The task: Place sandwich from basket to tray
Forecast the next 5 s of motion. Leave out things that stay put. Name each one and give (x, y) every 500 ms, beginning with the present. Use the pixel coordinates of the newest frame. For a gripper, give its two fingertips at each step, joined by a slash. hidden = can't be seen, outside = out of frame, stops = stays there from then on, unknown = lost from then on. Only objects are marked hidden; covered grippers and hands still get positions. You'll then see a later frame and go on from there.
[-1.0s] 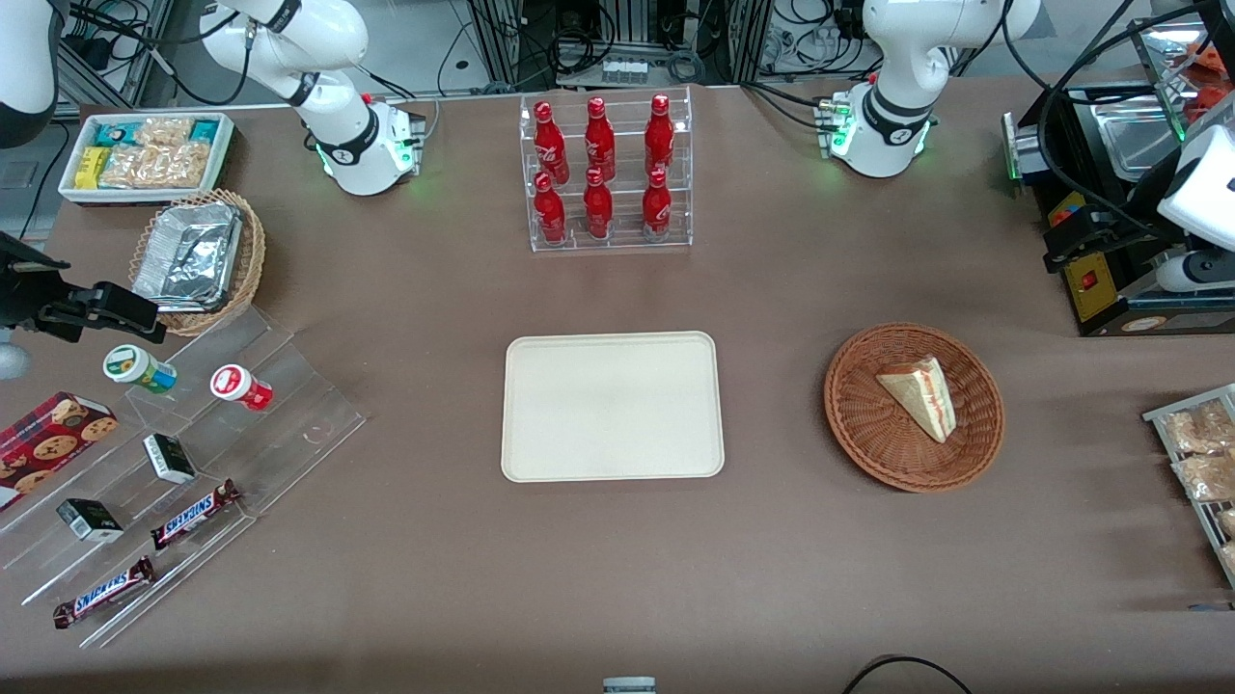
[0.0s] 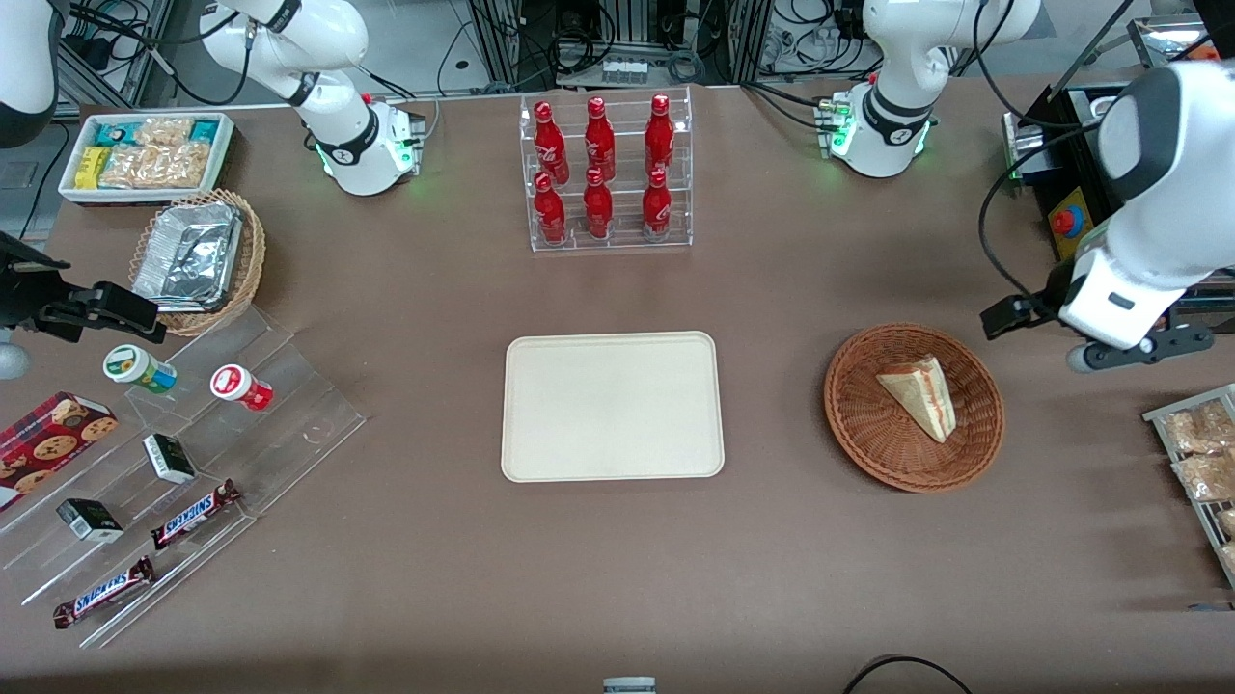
triangular sandwich: (922, 395) (922, 395) (922, 395) (922, 395) (922, 395) (922, 395) (913, 393) (877, 387) (792, 382) (720, 384) (675, 405)
gripper: (990, 334)/(1056, 319) (966, 366)/(1019, 340) (936, 380)/(982, 350) (925, 384)/(967, 353) (913, 396)/(952, 364) (899, 391)/(931, 366) (902, 380)/(913, 372) (874, 356)/(882, 352) (774, 341)/(784, 339) (716, 344)/(725, 344) (678, 373)/(687, 373)

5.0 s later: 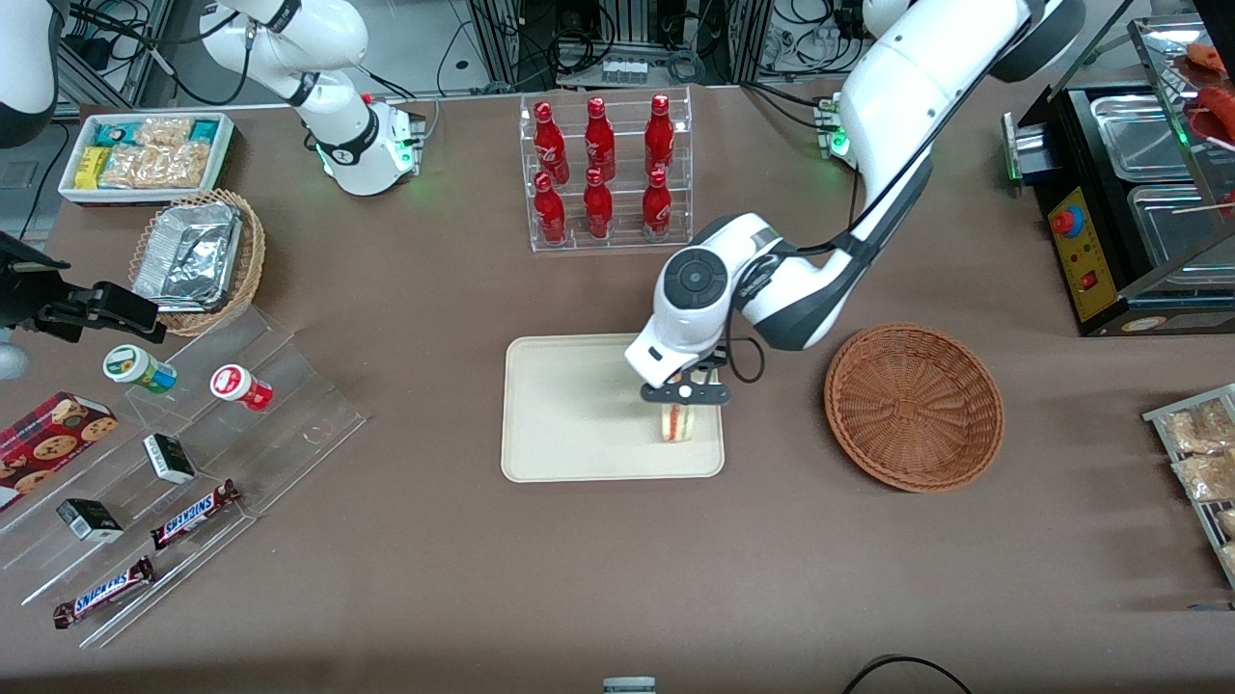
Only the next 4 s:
gripper: (678, 373)/(687, 373) (664, 379)/(673, 380) (659, 381)/(668, 382) (663, 387)/(672, 387) (658, 389)/(675, 389) (638, 396)/(689, 392) (687, 418)/(745, 406) (791, 438)/(853, 423) (862, 426)/(927, 408)

